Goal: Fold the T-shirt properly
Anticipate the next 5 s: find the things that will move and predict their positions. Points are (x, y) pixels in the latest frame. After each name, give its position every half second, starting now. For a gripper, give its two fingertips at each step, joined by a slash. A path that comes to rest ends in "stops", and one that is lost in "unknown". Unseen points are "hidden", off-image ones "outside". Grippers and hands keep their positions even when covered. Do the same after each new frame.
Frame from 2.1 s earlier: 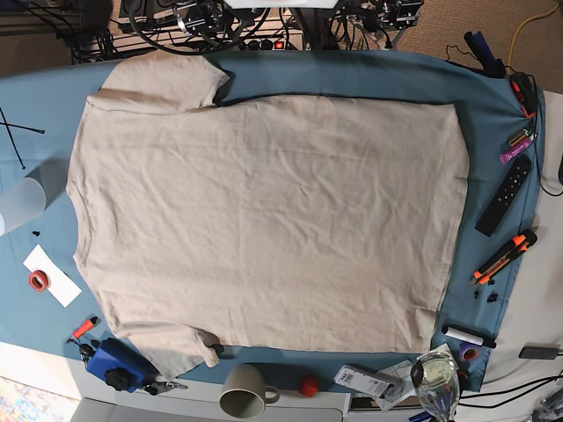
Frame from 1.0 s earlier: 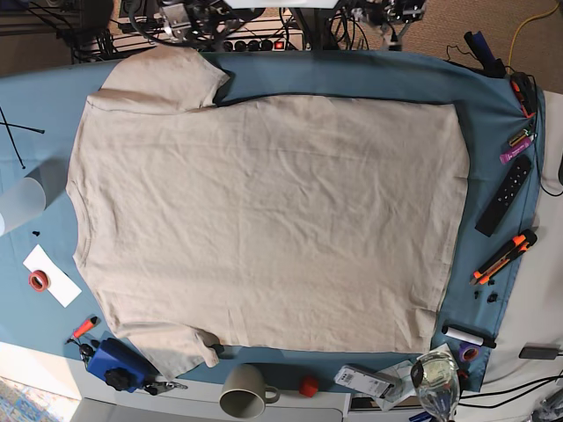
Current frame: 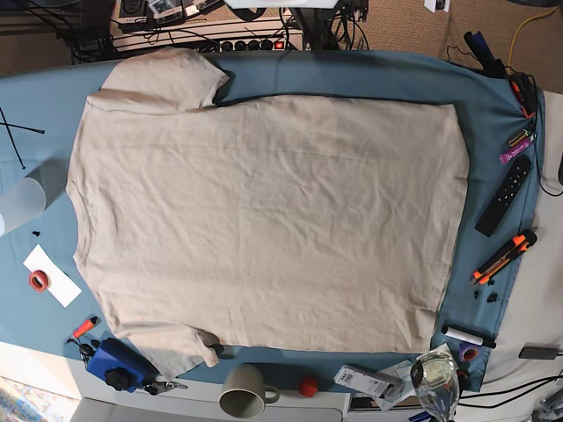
robot's left gripper: outside (434, 29)/(433, 28) (442, 53)/(441, 53) (451, 62)/(433, 58) (455, 86)/(437, 82) (456, 96)/(438, 92) (456, 96)/(438, 92) (456, 96)/(438, 92) (464, 129)/(445, 126) (471, 141)/(443, 138) (473, 138)/(450, 142)
robot's right gripper: outside (120, 27)/(96, 36) (121, 43)/(97, 48) (117, 45)/(93, 49) (128, 51)/(106, 52) (160, 47)/(141, 48) (170, 41)/(168, 41) (174, 33)/(173, 33) (142, 37)/(141, 37) stops

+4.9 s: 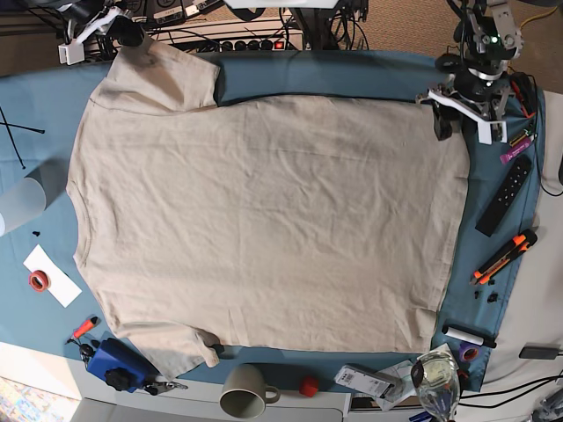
beige T-shirt: (259, 218) (259, 218) (259, 218) (261, 215) (264, 209) (280, 192) (282, 192) (281, 199) (280, 212) (277, 221) (275, 227)
white marker with black cap: (469, 337) (469, 337) (469, 337) (469, 336) (470, 336) (484, 322) (489, 318) stops
robot's left gripper: (465, 138)/(442, 140) (478, 127)/(459, 134) (455, 128)/(439, 134) (441, 121)/(440, 121) (448, 104)/(447, 104) (488, 92)/(486, 92) (491, 101)/(490, 101) (484, 122)/(483, 122) (499, 145)/(498, 145) (487, 151)/(486, 151) (493, 172)/(492, 172)
robot's right gripper: (144, 34)/(143, 34) (144, 33)/(143, 33) (144, 33)/(143, 33) (143, 52)/(142, 52) (114, 42)/(113, 42) (106, 39)/(106, 39) (100, 65)/(99, 65) (92, 83)/(91, 83) (110, 118)/(109, 119) (90, 141)/(89, 141) (94, 159)/(93, 158)

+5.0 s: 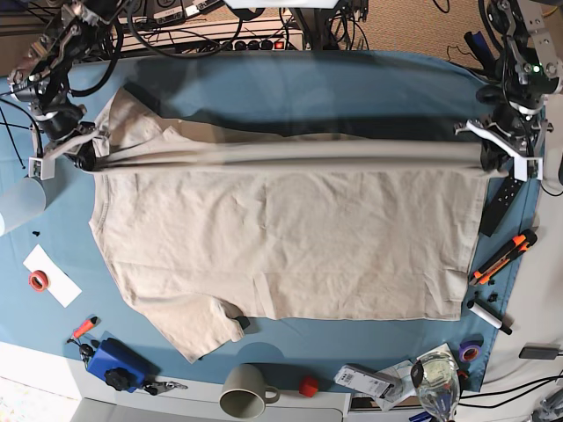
beige T-shirt: (275, 227) (273, 232) (270, 237) stops
robot's left gripper: (493, 171)/(492, 171) (498, 192)/(496, 192) (482, 222)/(481, 222) (473, 233)/(471, 233) (473, 235)/(471, 235) (482, 240)/(469, 242) (477, 240)/(457, 243) (519, 198)/(503, 206) (500, 189)/(483, 197) (487, 185)/(471, 194) (476, 183)/(460, 191)
robot's right gripper: (93, 157)/(92, 157) (106, 188)/(105, 188) (110, 210)/(109, 210) (109, 214)/(108, 213) (111, 227)/(110, 226) (111, 243)/(101, 241) (108, 245)/(98, 243) (104, 240)/(95, 237) (62, 215)/(55, 211) (41, 195)/(34, 190) (70, 179)/(64, 174)

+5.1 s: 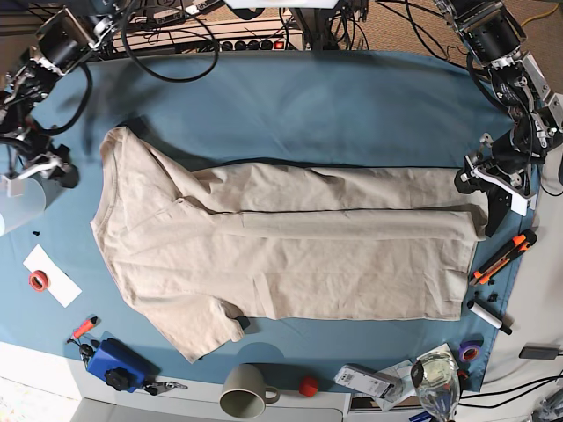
beige T-shirt: (271, 241) (271, 241) (271, 241) (271, 241) (272, 234) (275, 225) (272, 205) (267, 180) (266, 170) stops
robot's left gripper: (476, 183)/(460, 191) (475, 183)/(459, 191) (474, 184)/(459, 191) (464, 183)/(463, 183) (480, 185)/(479, 186) (477, 161)/(476, 161) (478, 143)/(477, 143) (479, 110)/(478, 110) (480, 104)/(478, 104) (491, 103)/(477, 102) (501, 121)/(485, 119)
robot's right gripper: (80, 178)/(73, 174) (124, 170)/(117, 166) (135, 148)/(128, 145) (133, 147)/(131, 146) (98, 146)/(96, 145) (101, 139)/(100, 138) (78, 111)/(76, 110) (77, 98)/(76, 98) (78, 90)/(76, 89) (75, 97)/(71, 96) (70, 105)/(62, 104)

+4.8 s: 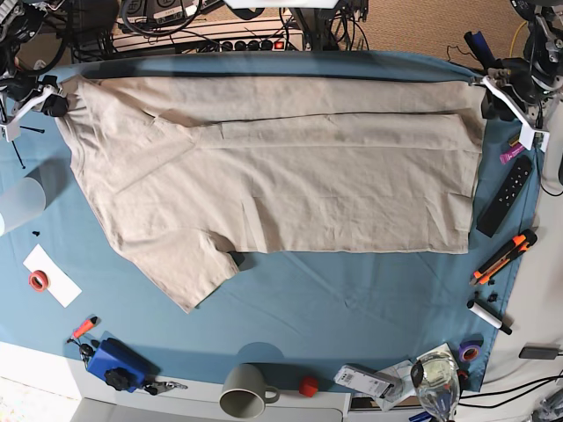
robot's left gripper: (500, 120)/(484, 118) (501, 121)/(485, 119) (497, 145)/(481, 142) (497, 146)/(481, 143) (500, 143)/(484, 141) (501, 143)/(485, 140) (501, 143)/(485, 140) (496, 143)/(480, 141) (494, 142)/(479, 140) (494, 148)/(478, 146) (494, 148)/(478, 146)
robot's right gripper: (68, 103)/(63, 103) (71, 106)/(59, 104) (60, 169)/(49, 168) (87, 213)/(72, 216) (94, 269)/(77, 275) (112, 268)/(97, 269) (131, 291)/(120, 289) (138, 263)/(126, 263) (140, 238)/(133, 237) (129, 214)/(129, 214) (118, 188)/(117, 189)

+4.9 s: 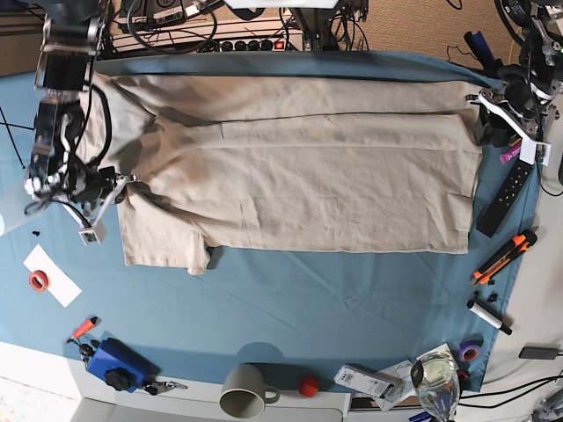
robot's left gripper: (494, 148)/(478, 146) (494, 148)/(478, 146) (494, 148)/(478, 146) (494, 147)/(478, 145) (509, 193)/(486, 192) (477, 251)/(455, 246) (472, 244)/(452, 243) (443, 246)/(434, 246) (436, 240)/(434, 240) (443, 242)/(441, 242) (443, 230)/(441, 230)
robot's right gripper: (122, 188)/(121, 188) (127, 191)/(117, 193) (96, 246)/(87, 245) (136, 241)/(128, 238) (152, 241)/(144, 238) (153, 239)/(145, 237) (153, 239)/(145, 236) (150, 238)/(147, 237) (138, 235)/(137, 235) (129, 259)/(127, 259) (117, 249)/(116, 249)

